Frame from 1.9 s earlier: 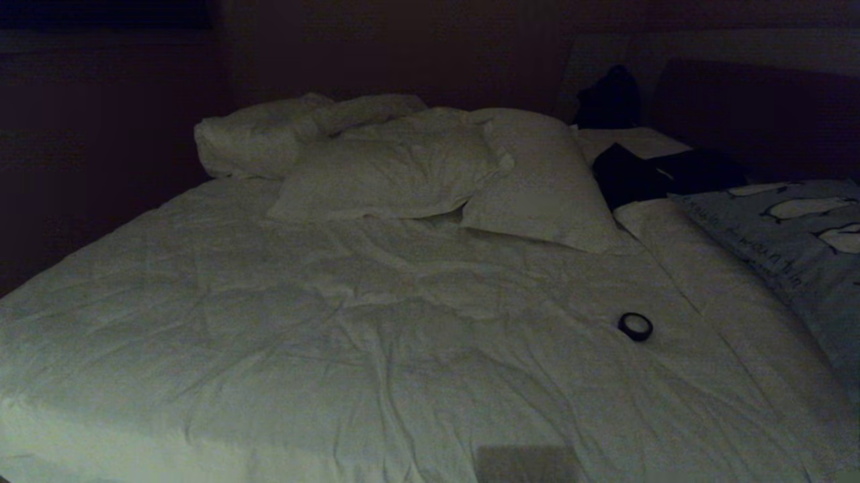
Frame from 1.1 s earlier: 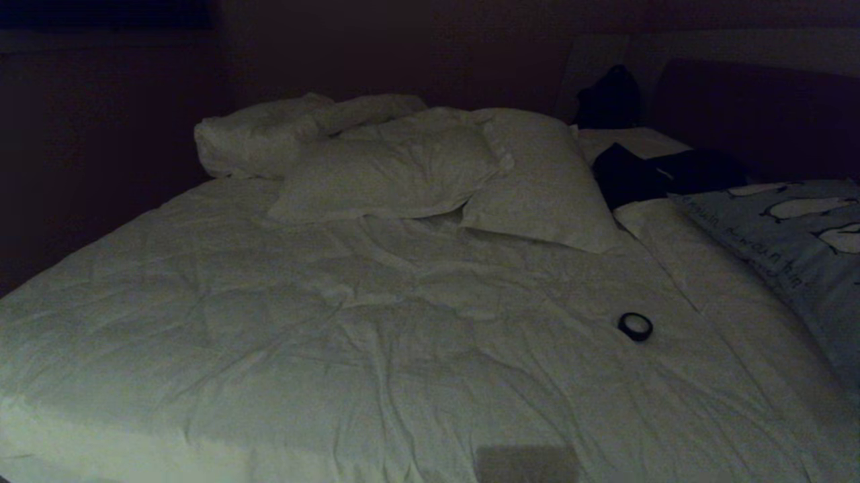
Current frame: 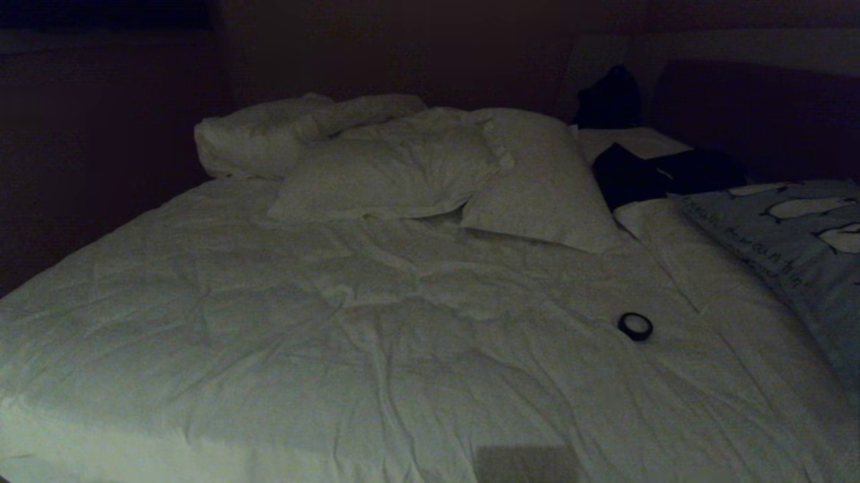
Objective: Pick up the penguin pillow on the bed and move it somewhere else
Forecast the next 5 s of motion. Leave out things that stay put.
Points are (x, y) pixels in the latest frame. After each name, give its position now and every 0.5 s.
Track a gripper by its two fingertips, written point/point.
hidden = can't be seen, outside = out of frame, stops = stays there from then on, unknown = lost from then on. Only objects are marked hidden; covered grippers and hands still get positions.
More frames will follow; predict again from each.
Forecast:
robot's right gripper: outside outside outside outside outside outside (848, 395)/(849, 395) (785, 244)/(785, 244) (726, 205)/(727, 205) (716, 204)/(716, 204) (729, 211)/(729, 211)

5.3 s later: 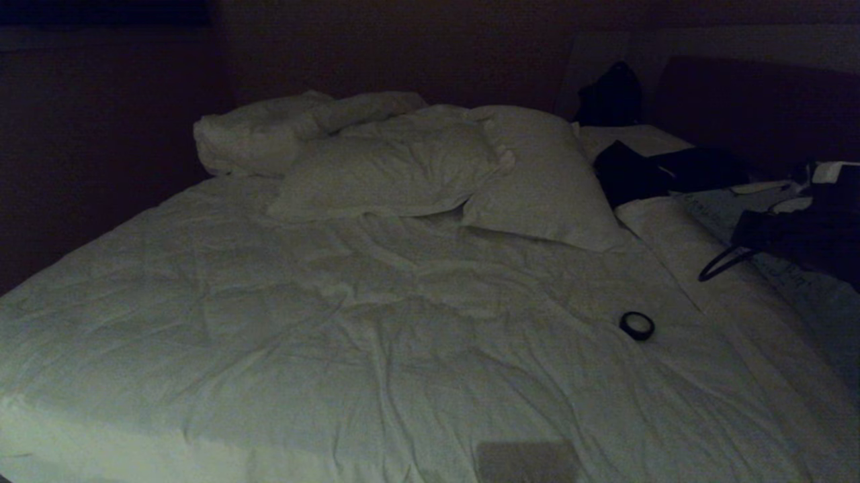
robot's right gripper: (743, 217)/(743, 217) (767, 223)/(767, 223) (799, 197)/(800, 197) (831, 185)/outside (841, 192)/outside outside (853, 202)/outside (825, 236)/outside (812, 255)/outside (833, 253)/outside outside

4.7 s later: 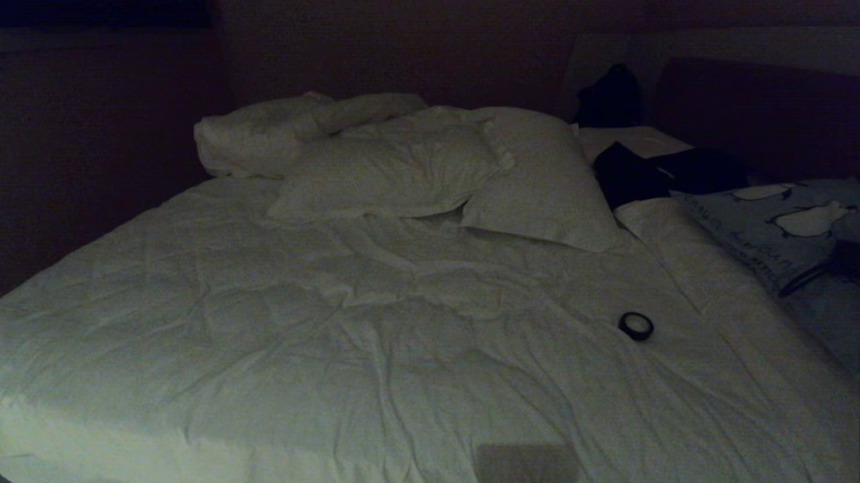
blue penguin pillow: (810, 250) (813, 243) (812, 229) (811, 206) (809, 181) (808, 155) stops
robot's right gripper: (851, 245)/outside outside outside outside outside outside stops

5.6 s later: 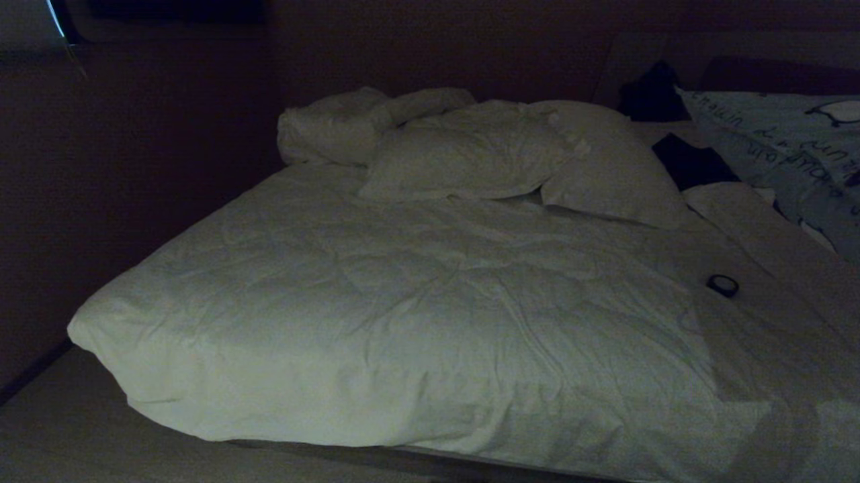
blue penguin pillow: (809, 154) (809, 156) (809, 153) (812, 141) (818, 149) (825, 215) (839, 225) (854, 234) hidden hidden hidden

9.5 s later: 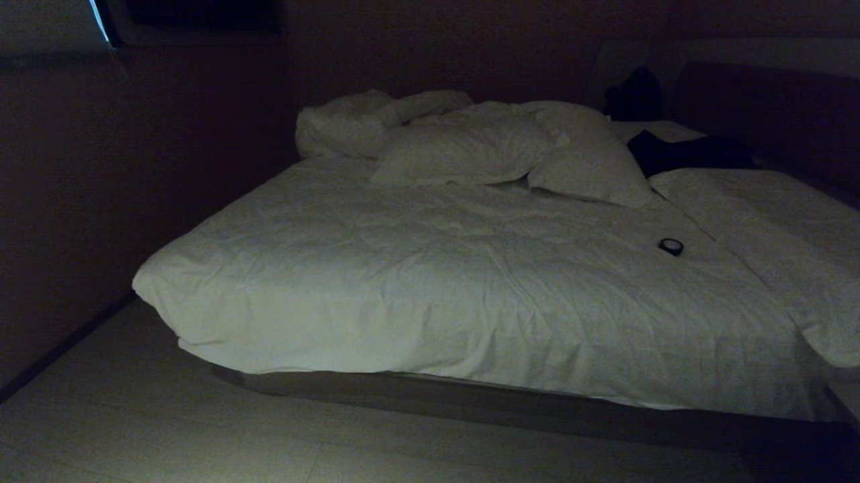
robot's right gripper: outside outside outside outside outside outside (847, 365)/(847, 365) (859, 388)/(859, 388) (850, 444)/(850, 444) outside outside

